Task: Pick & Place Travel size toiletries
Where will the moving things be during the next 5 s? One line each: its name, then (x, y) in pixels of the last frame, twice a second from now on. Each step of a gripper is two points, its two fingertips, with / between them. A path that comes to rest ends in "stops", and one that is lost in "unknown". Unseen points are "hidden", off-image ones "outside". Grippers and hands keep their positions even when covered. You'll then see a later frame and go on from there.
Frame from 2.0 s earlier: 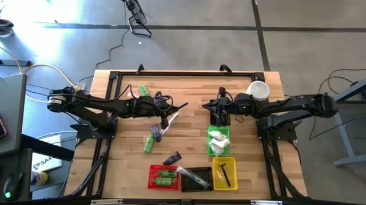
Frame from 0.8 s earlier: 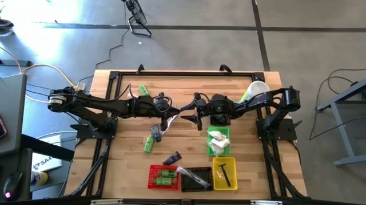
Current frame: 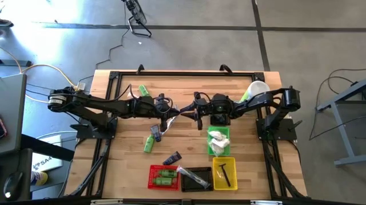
dark blue razor: (182, 112) (183, 112) (183, 112) (183, 113) (198, 124) (213, 144) (220, 162) (223, 173) (222, 170) (220, 167) (220, 167)
robot's left gripper: (180, 112)/(180, 113) (180, 112)/(180, 113) (179, 110)/(179, 115) (174, 106)/(175, 113) (166, 104)/(167, 109) stops
robot's right gripper: (181, 114)/(181, 111) (181, 113)/(181, 112) (181, 113)/(181, 112) (182, 112)/(182, 110) (199, 119)/(199, 118) (214, 141)/(214, 140) (222, 159)/(222, 159) (227, 169)/(228, 169) (226, 170)/(228, 168) (228, 172)/(229, 171) (217, 154)/(217, 153)

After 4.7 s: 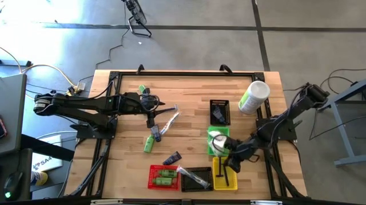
robot's left gripper: (165, 104)/(166, 110) (165, 104)/(166, 110) (165, 104)/(166, 110) (165, 104)/(166, 110) (163, 107)/(164, 112) (161, 110)/(163, 115) (162, 113)/(164, 118) (158, 121)/(160, 126) (154, 128)/(156, 131) (153, 128)/(155, 132) (154, 136)/(154, 140)
robot's right gripper: (224, 165)/(224, 164) (212, 147)/(212, 146) (203, 129)/(203, 128) (199, 112)/(199, 111) (199, 104)/(199, 103) stops

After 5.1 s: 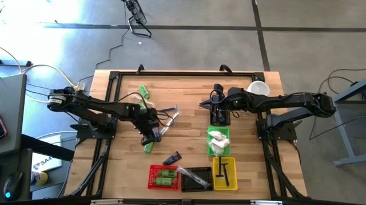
robot's left gripper: (155, 138)/(155, 142) (156, 142)/(155, 146) (156, 143)/(156, 144) (155, 142)/(155, 142) (162, 138)/(162, 138) (164, 134)/(164, 134) (166, 130)/(166, 130) (155, 130)/(155, 130) (155, 127)/(155, 127) (161, 128)/(161, 128) (161, 123)/(161, 125)

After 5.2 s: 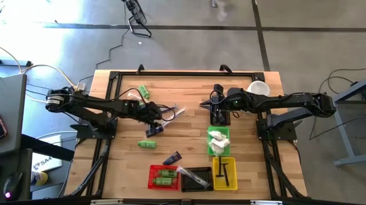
dark grey tube with blue cap: (154, 132) (154, 132) (154, 132) (154, 132) (154, 132) (153, 132) (153, 132) (153, 131) (154, 125) (164, 107) (175, 88)
robot's left gripper: (161, 120)/(162, 125) (161, 118)/(162, 127) (157, 123)/(159, 131) (159, 125)/(162, 133) (161, 125)/(163, 133) (161, 125)/(163, 132) (161, 126)/(162, 131) (161, 127)/(162, 131) (163, 121)/(164, 126) (173, 103)/(174, 107) (181, 80)/(183, 85)

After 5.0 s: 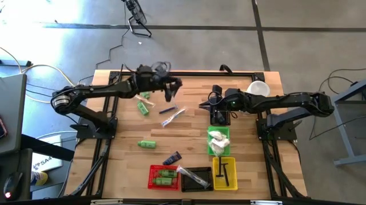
dark grey tube with blue cap: (175, 88) (178, 84) (182, 81) (182, 78) stops
robot's left gripper: (181, 80)/(183, 85) (187, 78)/(188, 83) (185, 73)/(186, 78) (182, 69)/(183, 75) stops
robot's right gripper: (199, 106)/(199, 105) (187, 99)/(188, 99) (187, 93)/(187, 93) (189, 86)/(189, 85) (182, 88)/(186, 82) (183, 87)/(184, 84) (184, 85)/(185, 84) (184, 85)/(184, 85) (183, 86)/(185, 84) (183, 86)/(185, 81) (181, 87)/(183, 84)

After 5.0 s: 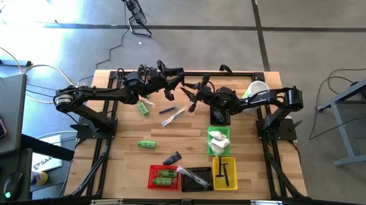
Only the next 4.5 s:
dark grey tube with blue cap: (181, 77) (182, 77) (182, 77) (184, 78) (197, 82) (212, 95) (218, 110) (218, 112) (218, 113) hidden
robot's left gripper: (183, 69)/(185, 74) (184, 69)/(186, 75) (184, 70)/(186, 75) (183, 68)/(186, 77) (171, 68)/(175, 76) (169, 72)/(172, 79) (169, 74)/(171, 80) (169, 74)/(171, 80) (171, 81)/(173, 87) (169, 94)/(170, 99)
robot's right gripper: (181, 87)/(183, 84) (182, 85)/(182, 85) (183, 84)/(183, 84) (184, 84)/(184, 84) (202, 86)/(202, 86) (218, 102)/(218, 102) (225, 116)/(225, 116) (224, 117)/(226, 116) (216, 112)/(217, 111) (205, 106)/(205, 106)

